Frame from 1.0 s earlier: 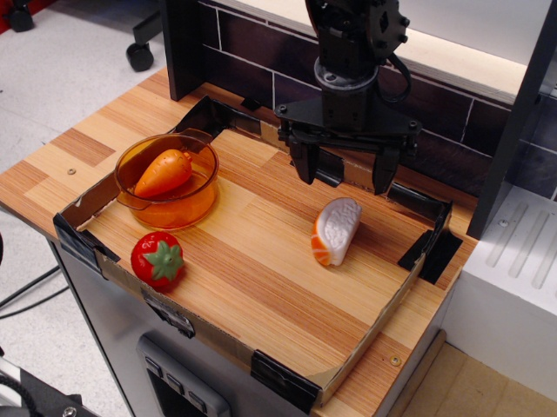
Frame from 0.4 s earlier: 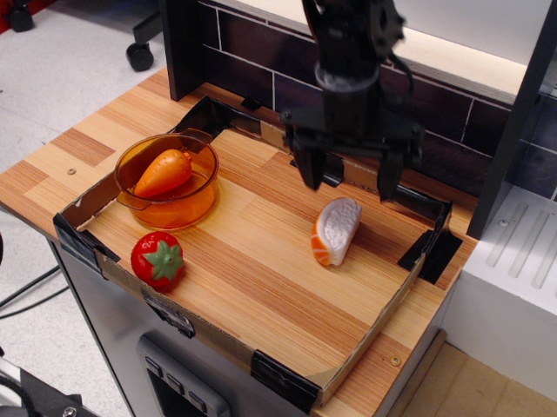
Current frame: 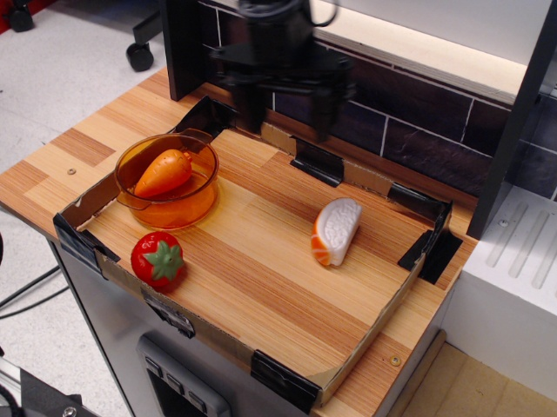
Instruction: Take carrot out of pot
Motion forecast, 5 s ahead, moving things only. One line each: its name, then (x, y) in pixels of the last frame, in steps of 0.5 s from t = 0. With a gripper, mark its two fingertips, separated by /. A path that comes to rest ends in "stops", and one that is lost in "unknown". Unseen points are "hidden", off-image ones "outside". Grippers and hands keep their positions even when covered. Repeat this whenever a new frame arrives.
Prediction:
orange toy carrot: (164, 173) (164, 173) (164, 173) (165, 173) (170, 173) (176, 174) (177, 172) (174, 136) (218, 178) (234, 219) (249, 238)
transparent orange pot: (168, 181) (168, 181) (168, 181) (169, 181) (172, 181) (175, 179) (178, 175) stops
black robot gripper: (252, 130)/(322, 140) (150, 127)/(197, 147) (117, 135)/(158, 158) (140, 153)/(181, 177) (151, 173)/(191, 194) (155, 181)/(189, 197) (158, 185)/(185, 196) (151, 146)/(181, 161) (195, 192)/(226, 210) (209, 233)/(242, 253) (224, 251)/(258, 270)

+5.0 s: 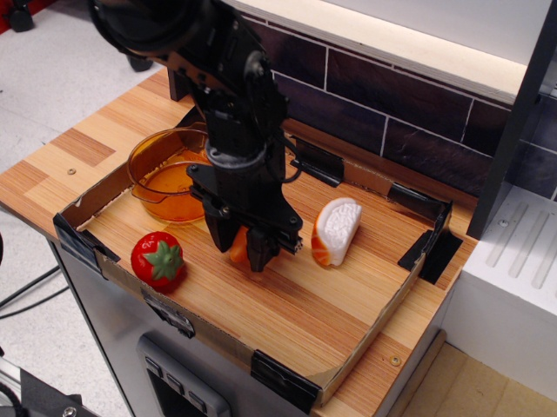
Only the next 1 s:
orange toy carrot: (249, 238) (261, 243) (262, 238)
black robot gripper: (224, 251)/(258, 270) (212, 237)/(268, 267) (201, 190)/(263, 214)

